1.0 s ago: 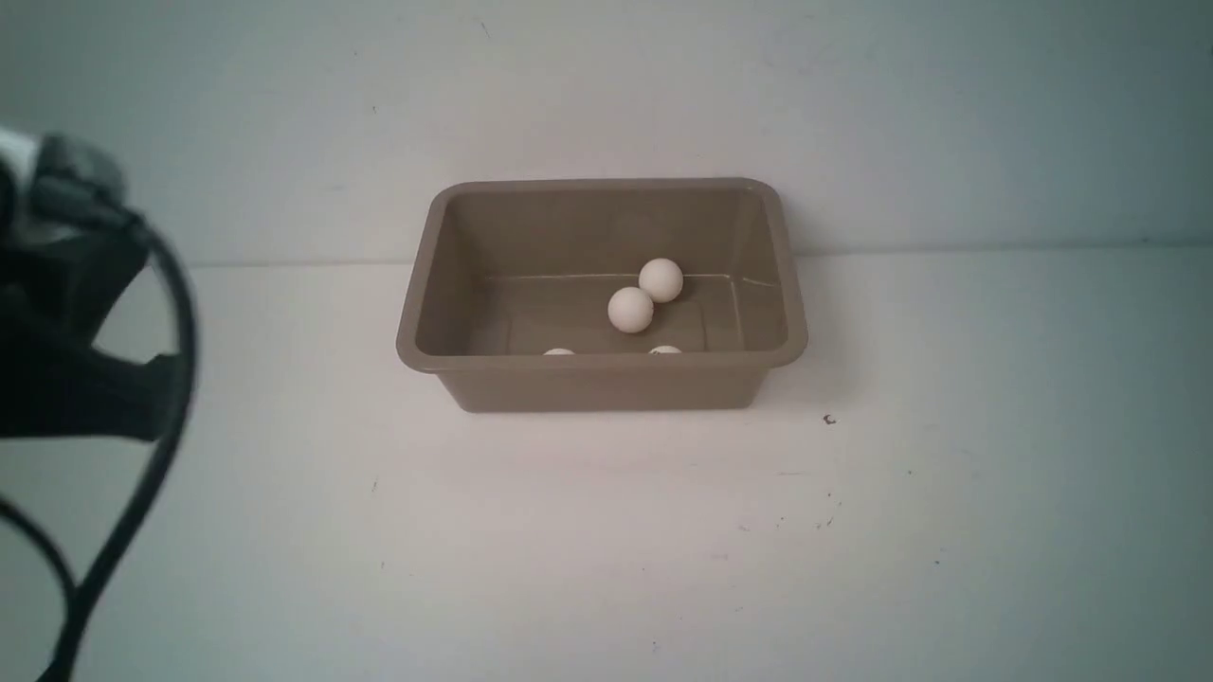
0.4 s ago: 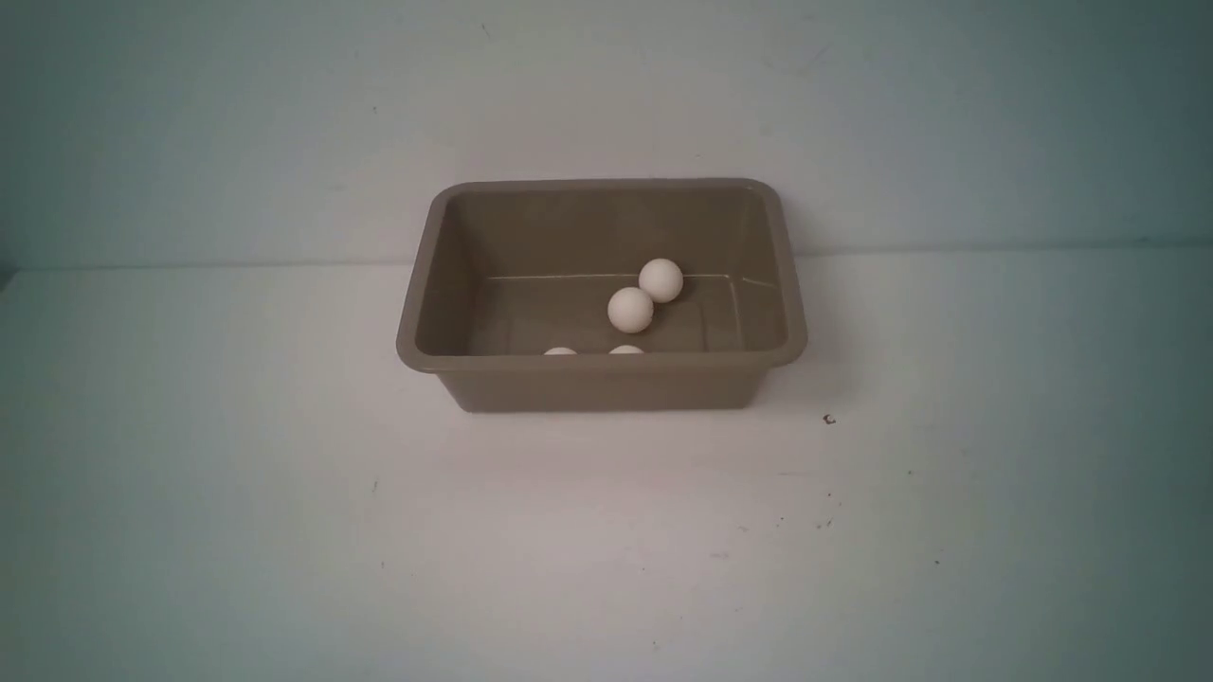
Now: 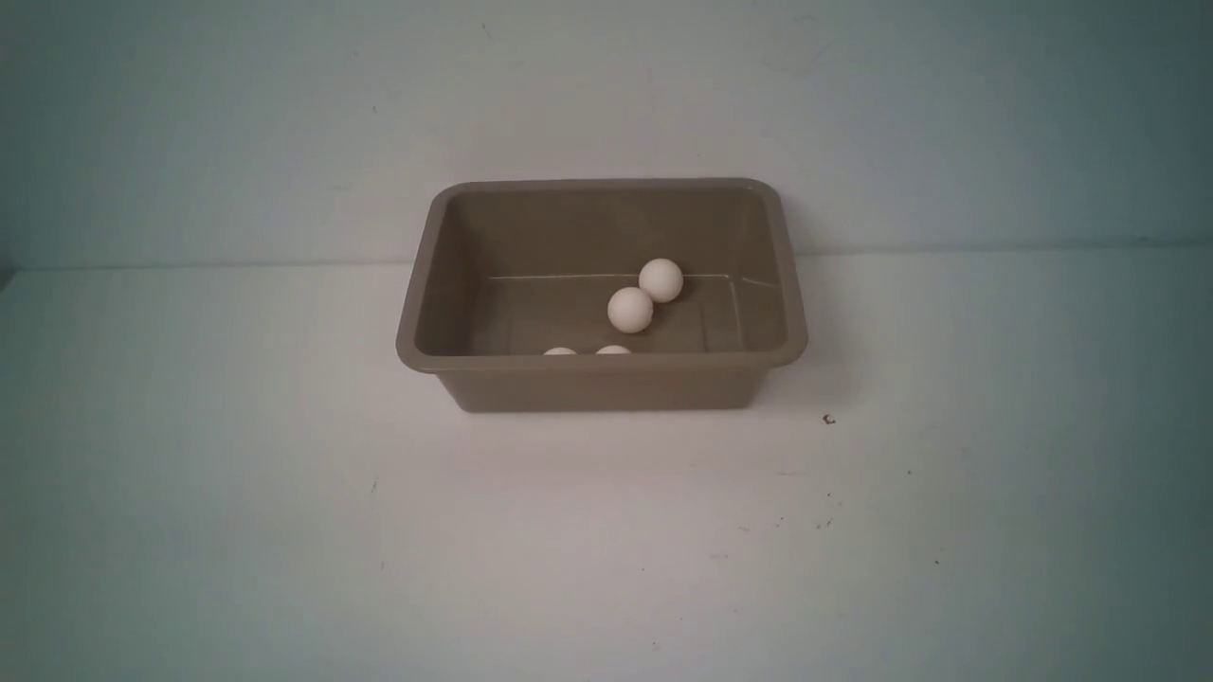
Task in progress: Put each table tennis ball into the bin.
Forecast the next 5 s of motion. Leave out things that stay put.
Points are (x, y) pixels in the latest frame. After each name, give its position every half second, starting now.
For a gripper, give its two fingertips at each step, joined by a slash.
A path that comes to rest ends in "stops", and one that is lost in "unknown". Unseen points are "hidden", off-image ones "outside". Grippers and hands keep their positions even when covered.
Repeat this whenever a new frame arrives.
white table tennis ball: (612, 368) (617, 368) (622, 368) (632, 368) stops
robot's left gripper: outside outside outside outside (37, 628)/(37, 628) outside stops

